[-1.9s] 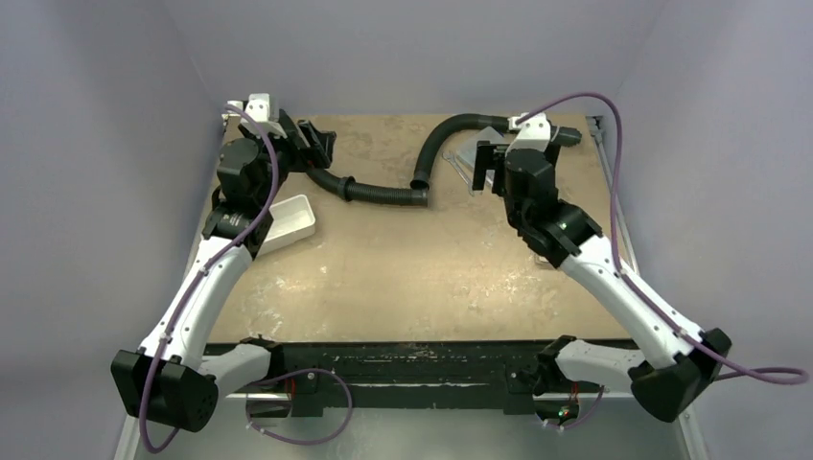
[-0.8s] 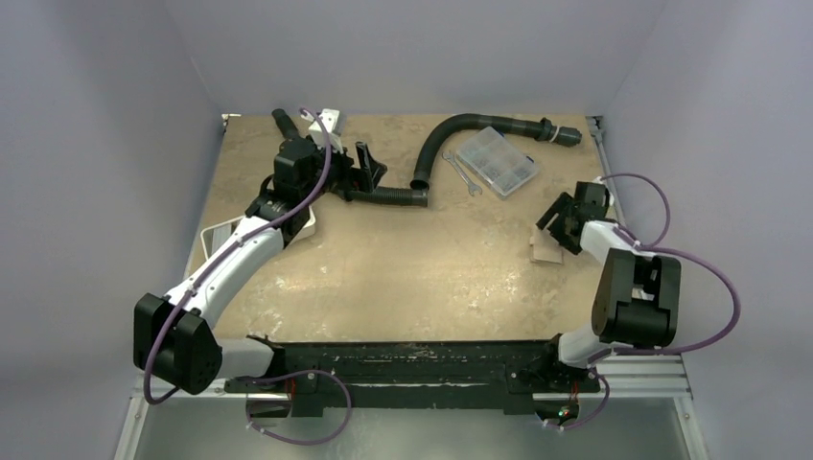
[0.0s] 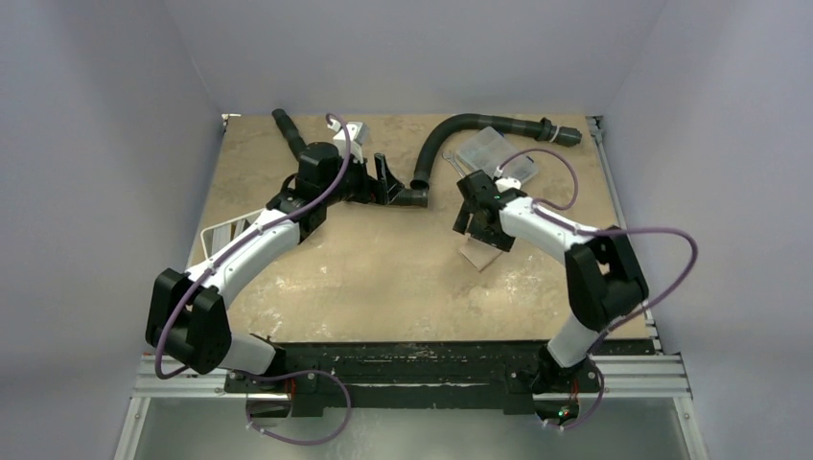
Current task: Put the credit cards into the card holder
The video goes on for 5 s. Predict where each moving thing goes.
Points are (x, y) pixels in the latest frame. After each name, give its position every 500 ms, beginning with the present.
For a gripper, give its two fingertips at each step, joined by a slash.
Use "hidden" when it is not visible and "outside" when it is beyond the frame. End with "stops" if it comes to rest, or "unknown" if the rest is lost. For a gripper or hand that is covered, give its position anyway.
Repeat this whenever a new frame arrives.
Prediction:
tan card holder with blue sleeves: (481, 252) (492, 258) (435, 269) (410, 274) (410, 275) (410, 276) (410, 276) (417, 267) (417, 268) (420, 270) (424, 265)
robot's left gripper: (376, 181)/(403, 186) (376, 180)/(403, 185) (376, 182)/(403, 187) (390, 237)/(398, 237) (401, 260)/(401, 260) (397, 264)/(398, 263) (397, 264)/(397, 264) (397, 262)/(397, 262) (395, 263)/(396, 263) (400, 266)/(402, 265) (410, 274)/(411, 274)
robot's right gripper: (466, 232)/(499, 245) (479, 248)/(481, 248) (421, 258)/(421, 258) (438, 265)/(455, 264) (404, 273)/(418, 263) (404, 274)/(419, 260) (408, 269)/(416, 263) (440, 246)/(440, 246) (441, 238)/(462, 238) (408, 261)/(417, 258) (419, 257)/(434, 254)

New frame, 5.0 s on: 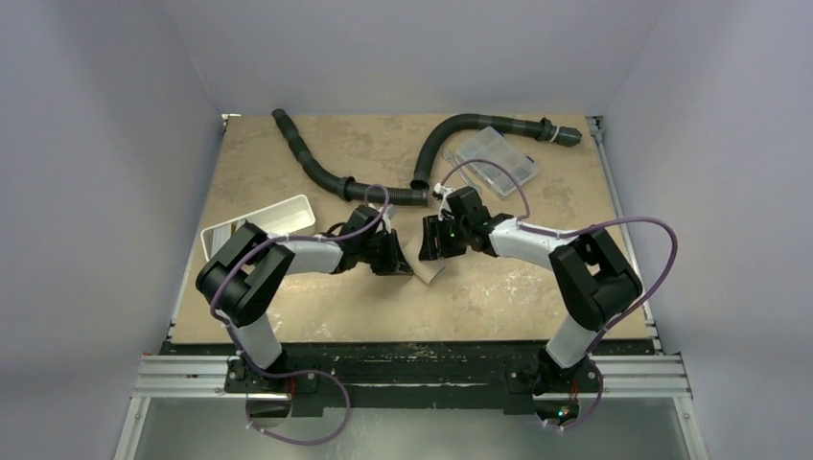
tan card holder with blue sleeves: (424, 264) (437, 264) (428, 267) (422, 262) (416, 252) (413, 254) (411, 266) (407, 278) stops
robot's left gripper: (411, 272)/(412, 271) (422, 253)/(423, 253) (368, 264)/(380, 261) (377, 248)/(390, 244) (362, 240)/(377, 237) (370, 234)/(380, 230) (400, 238)/(401, 237) (381, 254)/(382, 253) (393, 261)/(394, 261) (391, 269)/(392, 268) (388, 270)/(388, 269)
robot's right gripper: (420, 257)/(435, 254) (413, 255)/(425, 255) (401, 257)/(413, 260) (393, 248)/(410, 249) (382, 240)/(403, 236) (377, 255)/(394, 244) (396, 263)/(399, 261) (400, 280)/(400, 280) (399, 280)/(399, 280) (400, 279)/(403, 277) (404, 277)/(413, 274)

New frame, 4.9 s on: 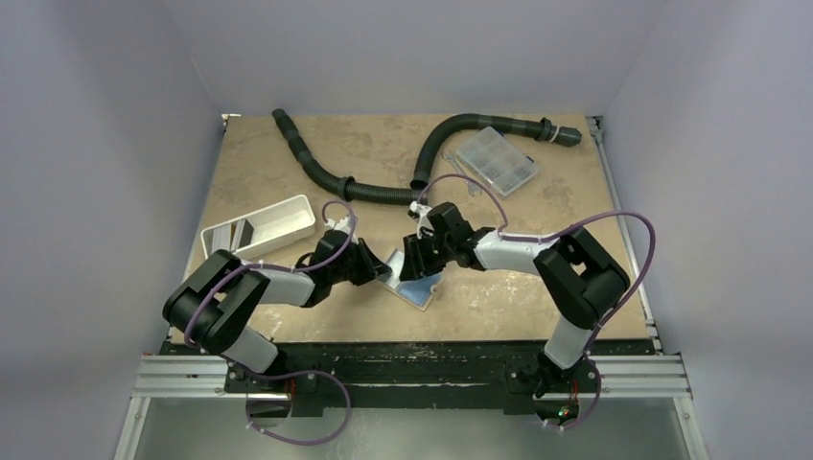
robot's left gripper: (388, 269)/(389, 269) (387, 270)/(388, 269) (388, 270)/(389, 270) (414, 258)/(414, 258) (396, 265)/(397, 265) (394, 267)/(395, 267) (393, 274)/(393, 274) (396, 283)/(397, 282) (394, 254)/(404, 251) (315, 222)/(338, 205) (237, 223)/(272, 205)
robot's right gripper: (402, 277)/(412, 274) (410, 277)/(419, 275) (414, 287)/(420, 286) (414, 287)/(419, 286) (415, 284)/(421, 283) (416, 284)/(424, 283) (427, 266)/(437, 265) (431, 284)/(453, 283) (438, 293)/(446, 293) (445, 263)/(456, 262) (431, 261)/(449, 257)

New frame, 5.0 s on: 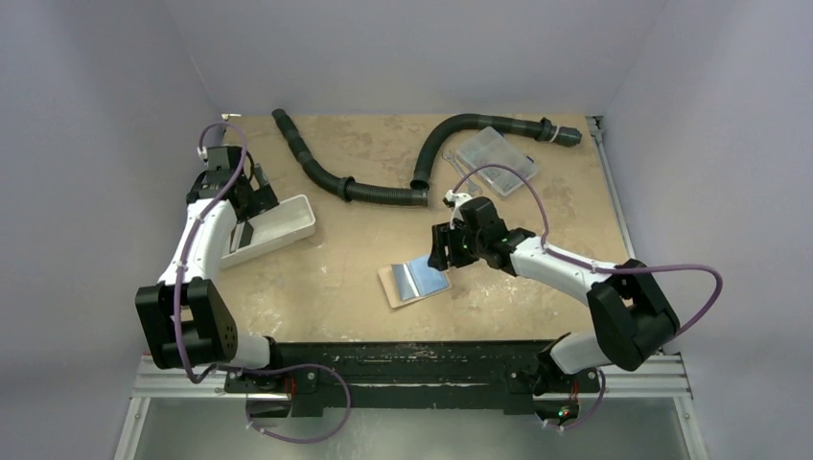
robot's left gripper: (233, 223)/(269, 206) (226, 231)/(264, 224) (222, 232)/(256, 227) (227, 236)/(250, 233) (230, 235)/(244, 234) (233, 235)/(241, 234) (234, 233)/(238, 233) (236, 229)/(238, 229) (240, 226)/(242, 225) (243, 223)/(245, 223) (241, 214)/(242, 214)
robot's right gripper: (429, 263)/(447, 258) (422, 270)/(439, 264) (421, 271)/(437, 265) stops

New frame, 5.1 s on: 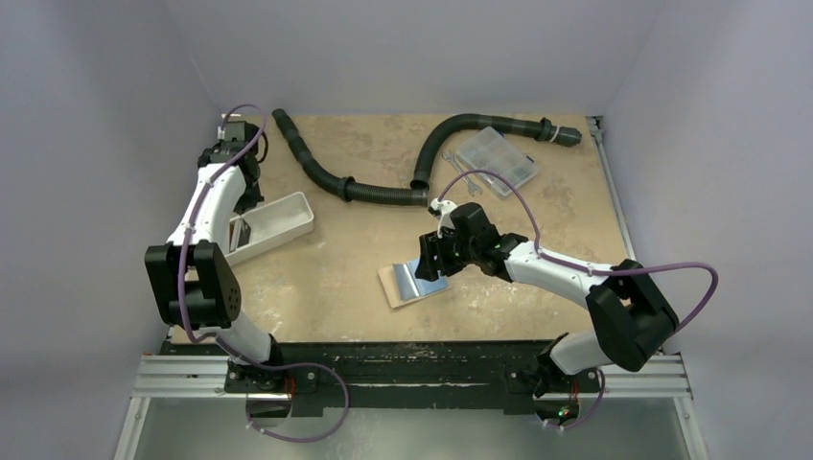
black credit card: hidden (327, 163) (371, 201) (410, 227) (423, 224) (425, 224) (422, 232) (409, 269) (401, 287) stops
robot's left gripper: (240, 211)/(242, 211) (267, 177)/(268, 176) (366, 204)/(367, 203) (408, 223)/(409, 223) (413, 227)/(414, 227) (418, 228)/(418, 227) (421, 234)/(422, 234) (407, 276)/(408, 276) (399, 291)/(399, 290) stops
robot's right gripper: (416, 274)/(433, 266) (418, 275)/(437, 267) (416, 258)/(433, 254) (422, 243)/(427, 245) (428, 239)/(428, 239) (430, 239)/(430, 239) (429, 242)/(429, 244) (427, 264)/(427, 264) (432, 272)/(432, 272) stops

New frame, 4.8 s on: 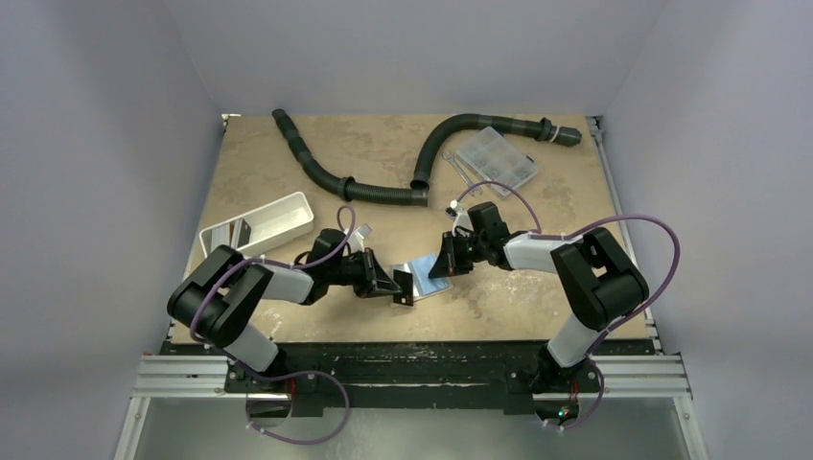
black credit card: (403, 287) (404, 287) (406, 285) (408, 281) (410, 278) (411, 275) (413, 274) (415, 275) (418, 274) (425, 273) (424, 273)
robot's left gripper: (400, 290)/(401, 290) (402, 290)/(403, 289) (405, 287)/(406, 287) (407, 286)/(408, 285) (408, 279)/(409, 279) (409, 277)/(410, 277) (412, 276)/(412, 276) (414, 279)/(414, 279) (417, 279)/(418, 278) (426, 276)/(427, 276) (422, 277)/(430, 273)

